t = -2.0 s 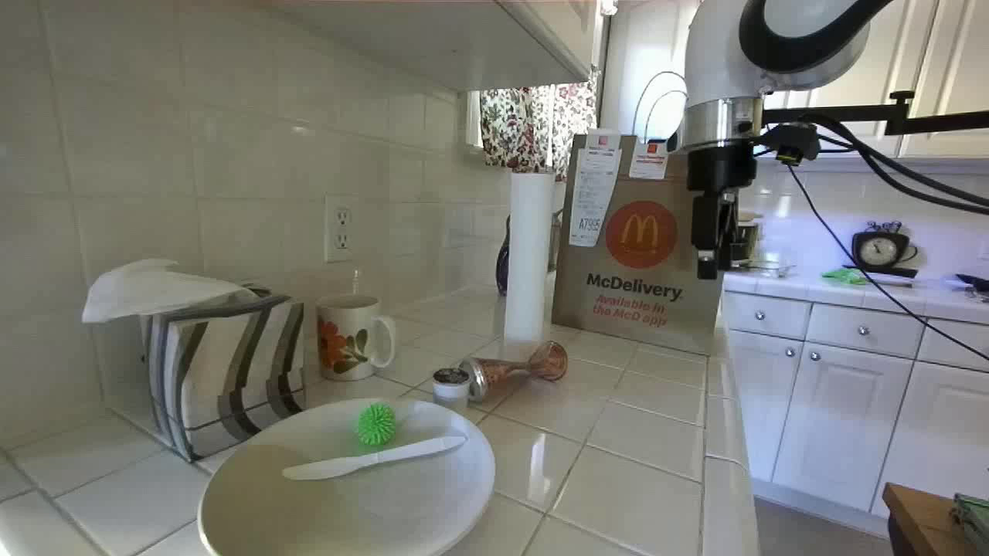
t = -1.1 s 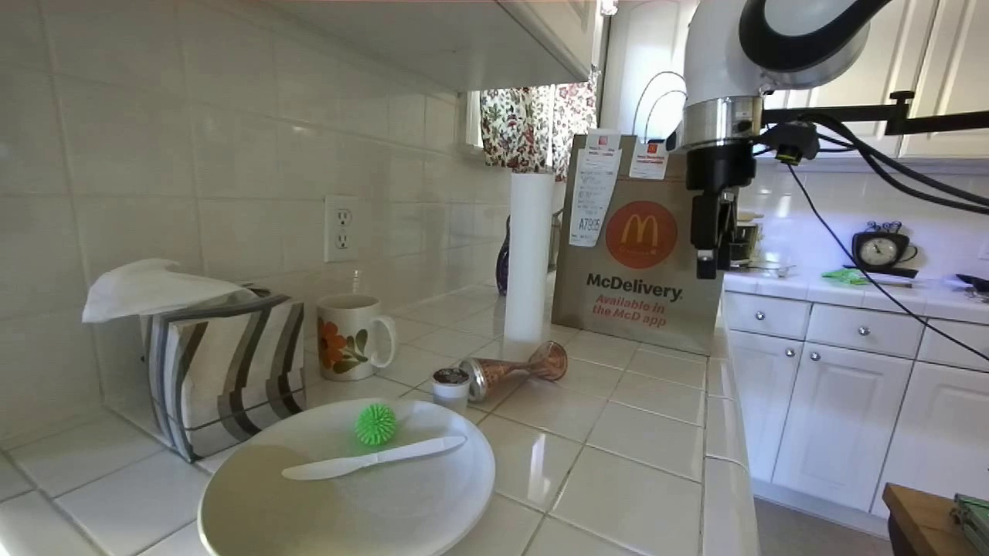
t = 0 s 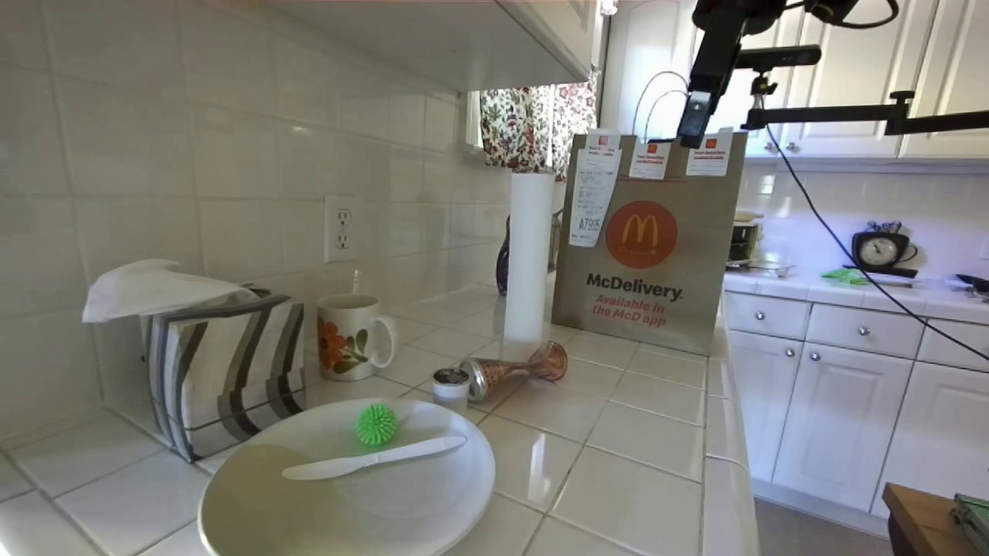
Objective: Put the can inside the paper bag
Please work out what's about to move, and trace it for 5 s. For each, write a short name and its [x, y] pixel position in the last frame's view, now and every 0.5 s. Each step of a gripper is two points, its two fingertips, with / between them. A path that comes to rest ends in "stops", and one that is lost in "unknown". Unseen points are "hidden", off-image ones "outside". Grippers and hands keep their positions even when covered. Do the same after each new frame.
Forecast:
gripper: [689, 148]/[686, 139] [669, 141]/[667, 132] [664, 141]/[666, 134] [658, 143]/[669, 141] [649, 132]/[692, 154] [645, 126]/[696, 153] [633, 141]/[679, 183] [589, 211]/[629, 264] [563, 267]/[594, 324] [554, 296]/[580, 355] [557, 298]/[583, 357]

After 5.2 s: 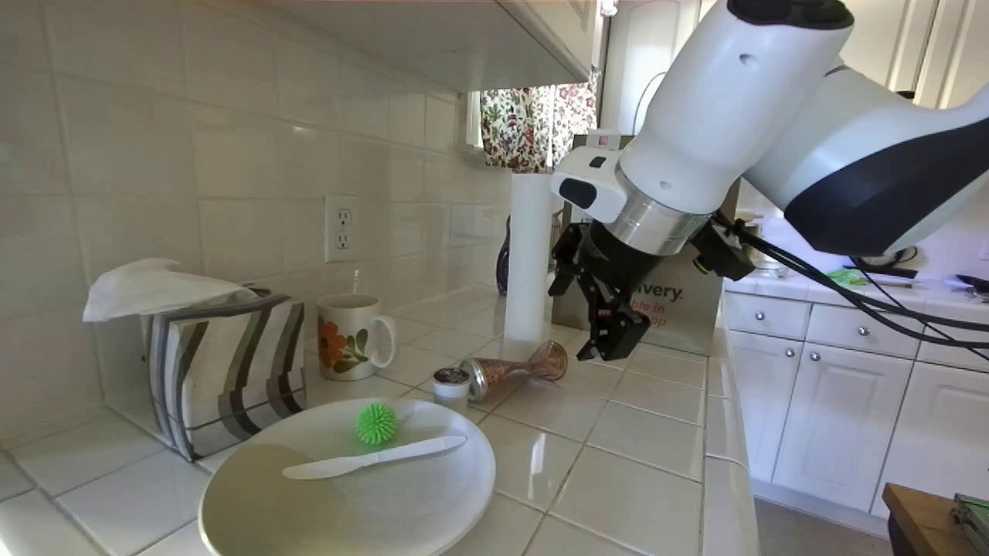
crushed copper-colored can: [516, 371] [516, 371] [516, 371] [516, 371] [515, 371] [509, 371] [552, 331] [649, 228] [760, 93] [806, 29] [797, 24]
gripper: [555, 296]/[582, 355] [548, 309]/[577, 370] [541, 322]/[565, 375] [534, 336]/[553, 383] [526, 359]/[535, 380] [521, 363]/[522, 365] [559, 345]/[560, 346] [653, 214]/[653, 216] [787, 60]/[787, 61] [821, 5]/[821, 6] [811, 6]/[812, 7]

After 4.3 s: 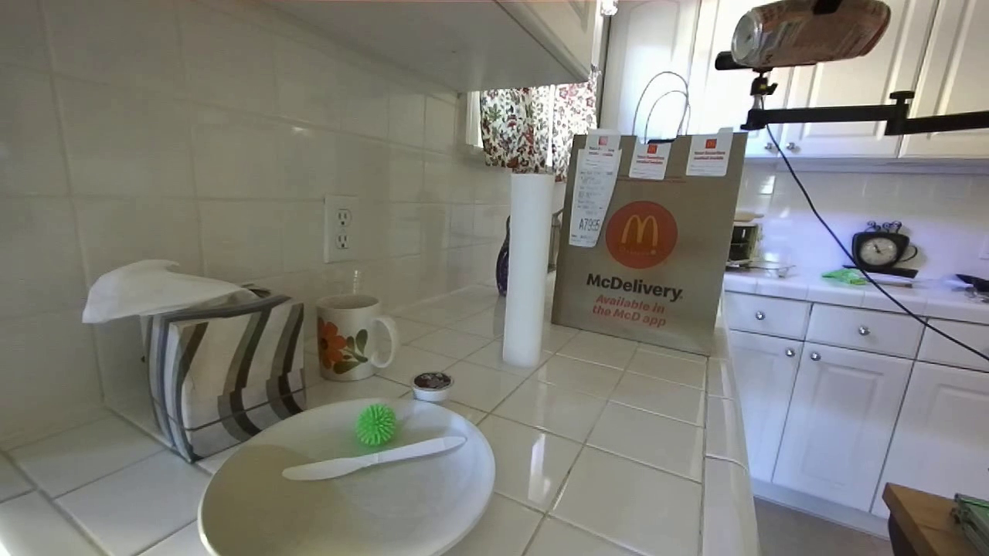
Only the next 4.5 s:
crushed copper-colored can: [810, 31] [801, 26] [793, 22] [760, 34] [723, 59] [690, 92] [673, 110] [663, 114] hidden hidden
gripper: [820, 7]/[821, 8] [819, 7]/[819, 8] outside/[805, 1] [766, 15]/[766, 16] [726, 44]/[726, 44] [694, 78]/[694, 79] [679, 98]/[679, 99] [663, 105]/[662, 106] [657, 115]/[654, 119] [682, 62]/[669, 78]

